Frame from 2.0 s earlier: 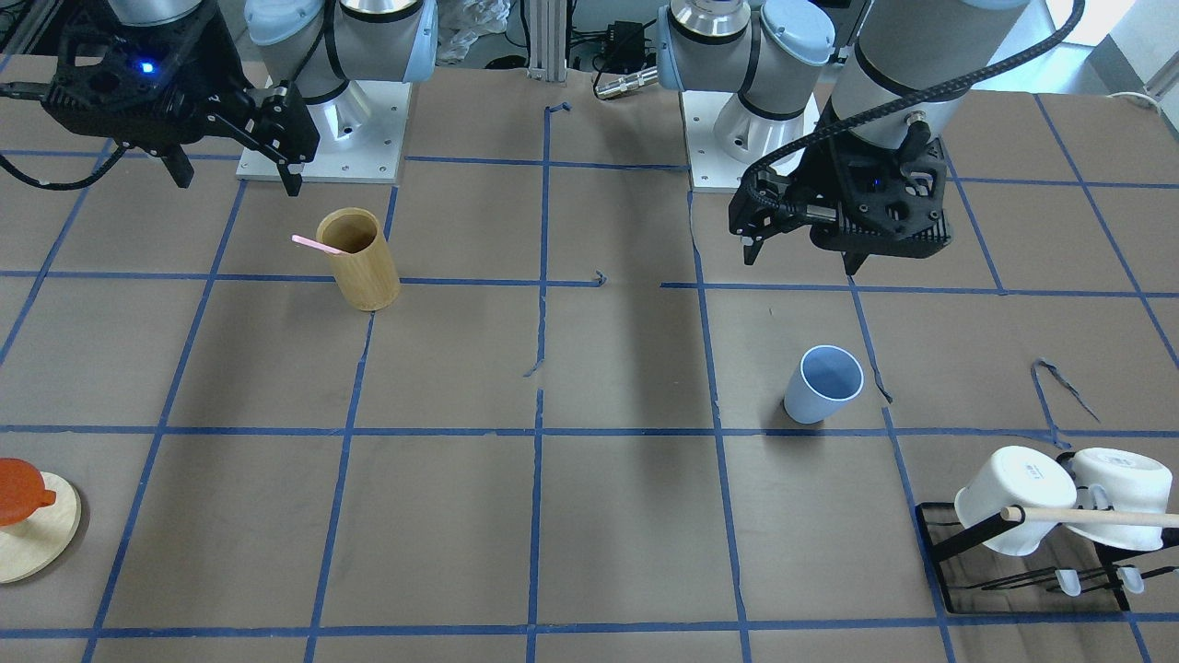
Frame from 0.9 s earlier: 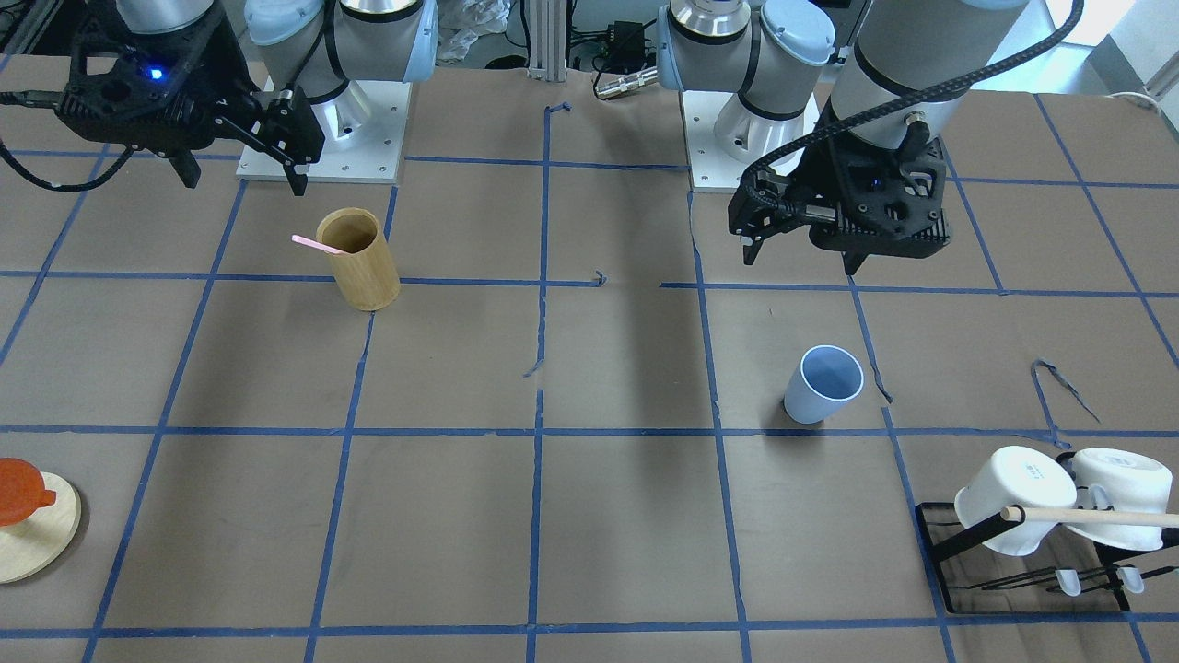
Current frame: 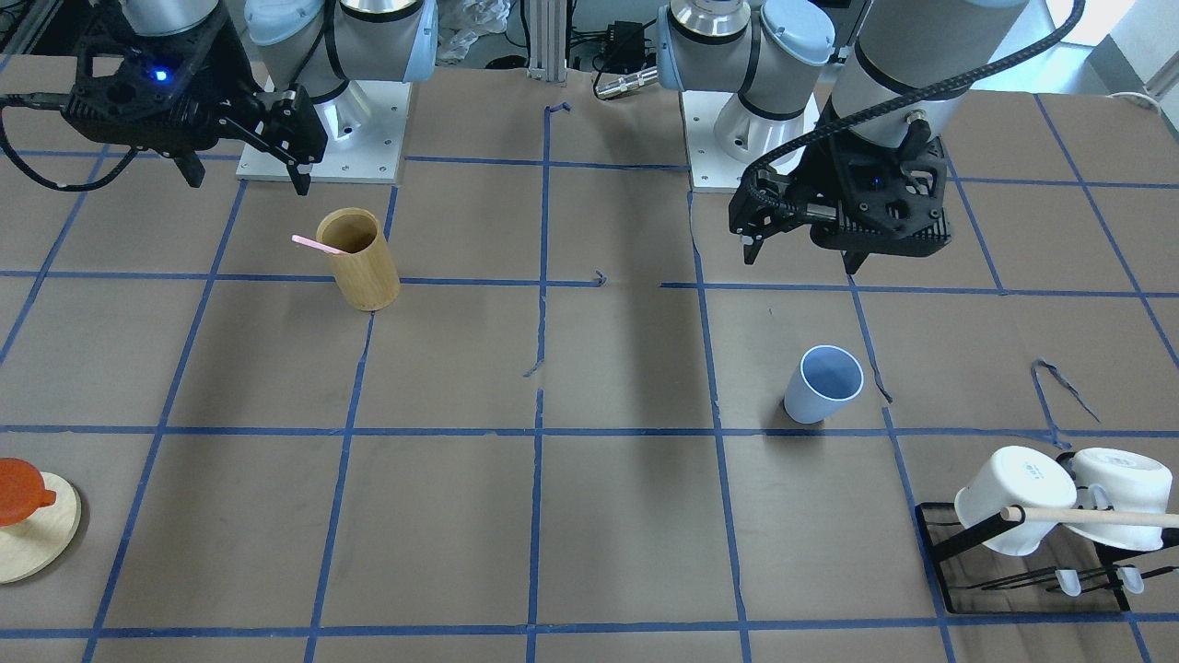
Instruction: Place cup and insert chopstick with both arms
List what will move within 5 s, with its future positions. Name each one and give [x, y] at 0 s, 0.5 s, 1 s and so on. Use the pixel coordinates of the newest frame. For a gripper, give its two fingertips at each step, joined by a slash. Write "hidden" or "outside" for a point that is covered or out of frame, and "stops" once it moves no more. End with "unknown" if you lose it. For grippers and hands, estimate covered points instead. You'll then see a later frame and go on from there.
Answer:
light blue cup: [823, 383] [823, 383] [823, 383] [823, 383] [823, 383] [823, 383] [823, 383] [822, 384] [818, 387] [812, 402] [764, 413]
robot's left gripper: [843, 266]/[751, 258] [843, 266]/[751, 257] [843, 266]/[751, 258] [842, 266]/[751, 258] [837, 300]/[750, 292] [870, 317]/[785, 314] [836, 341]/[766, 346] [840, 363]/[775, 370] [827, 374]/[785, 378] [806, 381]/[803, 381] [735, 396]/[732, 397]
robot's right gripper: [300, 189]/[201, 181] [301, 189]/[202, 181] [302, 189]/[203, 181] [305, 188]/[207, 180] [327, 184]/[232, 179] [347, 191]/[259, 189] [345, 204]/[263, 198] [346, 211]/[269, 203] [343, 232]/[269, 223] [332, 238]/[293, 233] [325, 245]/[300, 242]

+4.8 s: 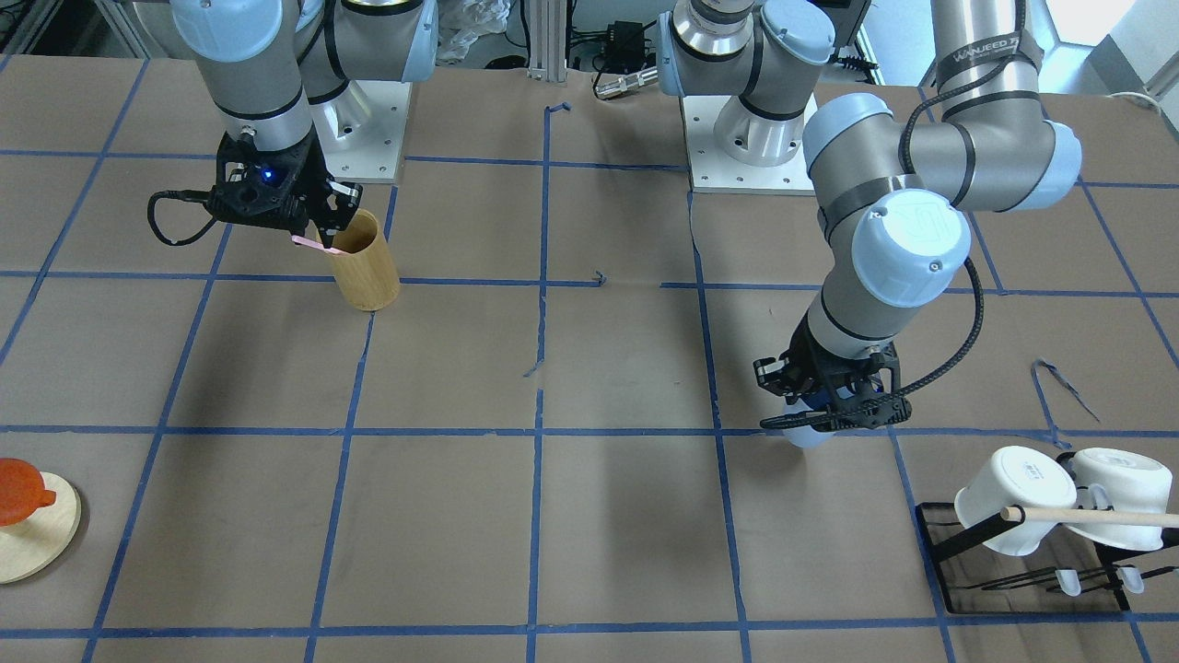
light blue cup: [809, 411] [714, 415] [618, 420] [534, 423] stops
pink chopstick: [326, 249] [328, 249] [330, 249] [332, 249] [332, 249] [333, 249] [323, 242] [310, 234] [351, 257] [446, 311] [498, 346]
robot's left gripper: [793, 394]/[789, 395] [649, 380]/[645, 381] [549, 396]/[546, 397] [533, 397]/[520, 400] [551, 413]/[489, 425] [616, 376]/[533, 393] [781, 306]/[693, 314] [829, 266]/[741, 273] [843, 262]/[753, 270] stops
robot's right gripper: [327, 242]/[299, 239] [322, 248]/[301, 245] [322, 253]/[299, 250] [319, 253]/[302, 251] [316, 252]/[307, 251] [314, 249]/[307, 249] [305, 228]/[297, 227] [279, 206]/[269, 205] [309, 236]/[299, 236] [452, 307]/[442, 308] [502, 334]/[492, 335]

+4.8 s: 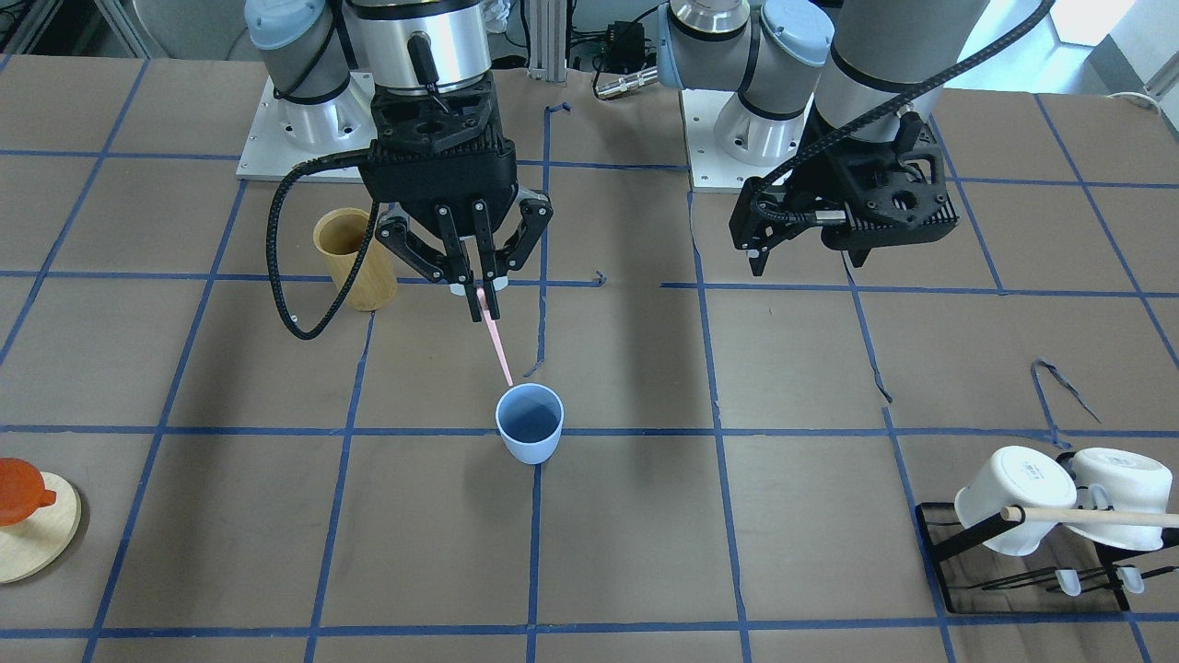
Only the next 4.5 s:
pink chopstick: [496, 339] [501, 354] [507, 369] [511, 387] [499, 420] [496, 431] stops
robot's left gripper: [849, 261]/[759, 270] [849, 263]/[759, 272] [850, 257]/[760, 266] [849, 256]/[759, 264] [849, 254]/[759, 264] [849, 253]/[759, 263] [847, 247]/[759, 257] [847, 244]/[759, 254] stops
robot's right gripper: [491, 318]/[480, 320] [505, 342]/[494, 344] [507, 350]/[497, 351] [511, 366]/[500, 368] [526, 352]/[463, 361] [493, 271]/[399, 276] [394, 209]/[301, 200] [355, 207]/[259, 201] [334, 210]/[237, 202] [346, 207]/[252, 201]

